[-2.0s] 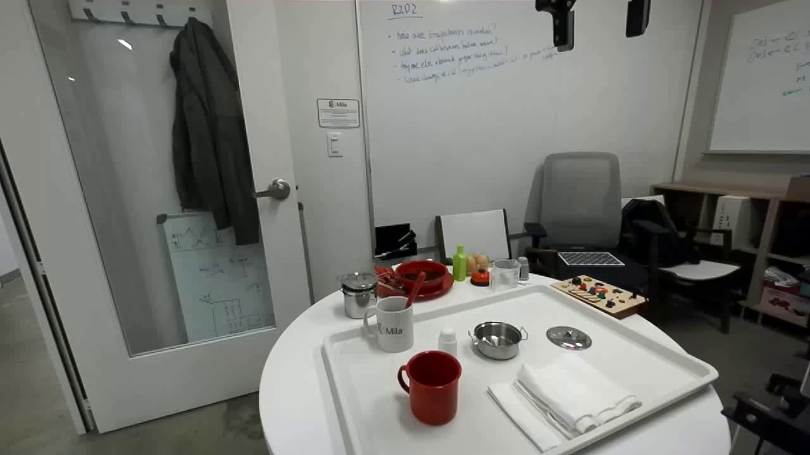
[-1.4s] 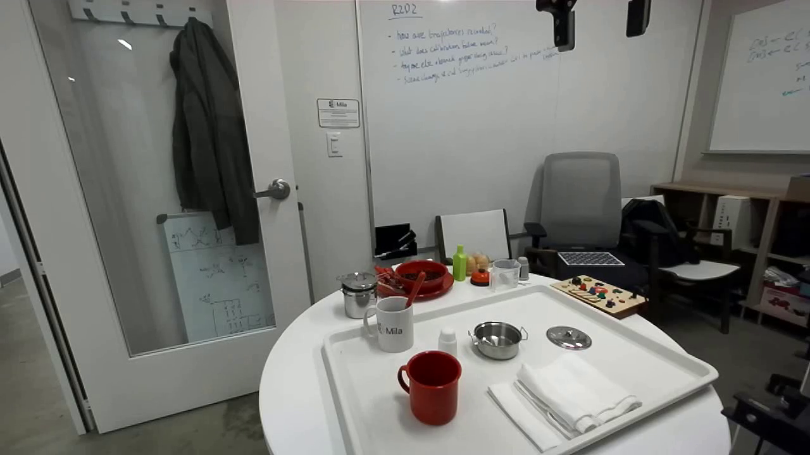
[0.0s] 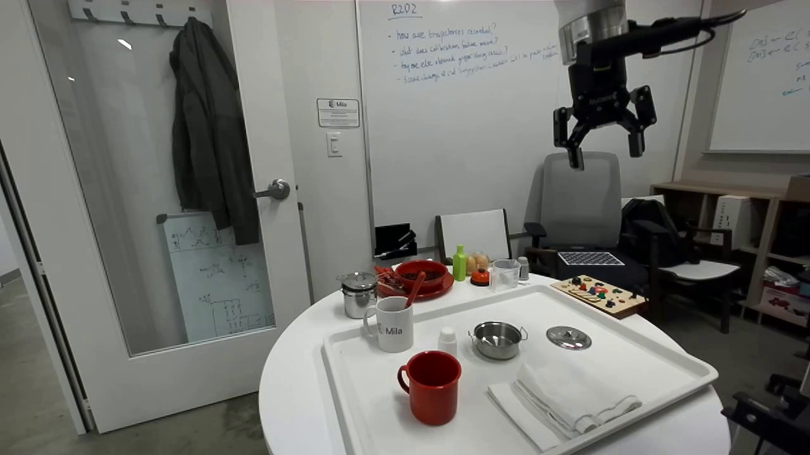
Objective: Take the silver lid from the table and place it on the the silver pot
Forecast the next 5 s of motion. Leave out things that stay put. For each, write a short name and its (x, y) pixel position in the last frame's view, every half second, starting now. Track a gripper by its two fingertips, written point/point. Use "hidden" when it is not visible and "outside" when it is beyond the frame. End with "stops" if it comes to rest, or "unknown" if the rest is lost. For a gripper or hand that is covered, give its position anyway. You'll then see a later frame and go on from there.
gripper: (634, 156)/(581, 170) (637, 174)/(586, 189) (638, 181)/(586, 196) (606, 219)/(560, 232) (607, 258)/(565, 273) (617, 284)/(577, 301) (616, 285)/(577, 301) (601, 302)/(562, 315) (596, 322)/(558, 331) (583, 330)/(561, 333) (569, 331)/(561, 332)

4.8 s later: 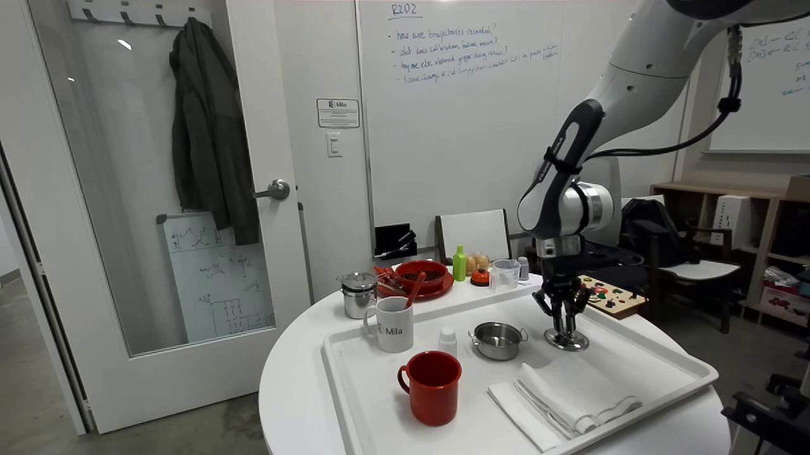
silver lid: (566, 339) (561, 327) (556, 315) (535, 299) (515, 296) (509, 304) (506, 313) (502, 322) (498, 324) (498, 328) (497, 331)
gripper: (571, 332)/(562, 333) (569, 332)/(561, 333) (559, 309)/(551, 310) (539, 292)/(531, 293) (518, 290)/(510, 291) (510, 297)/(502, 298) (507, 310)/(499, 312) (505, 316)/(497, 317) (500, 316)/(492, 317) (502, 321)/(493, 323) (501, 324)/(493, 326)

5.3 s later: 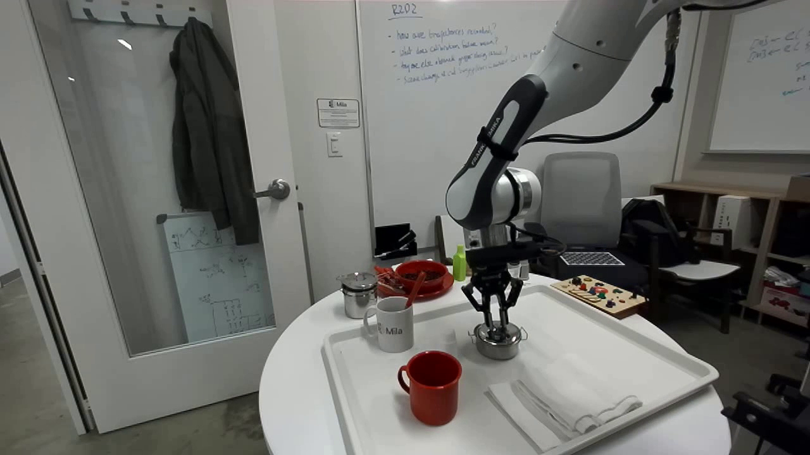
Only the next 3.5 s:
gripper: (503, 327)/(493, 328) (513, 322)/(481, 328) (515, 319)/(476, 325) (509, 321)/(478, 325) (511, 299)/(503, 300) (547, 286)/(544, 287) (567, 276)/(549, 284) (579, 264)/(544, 278)

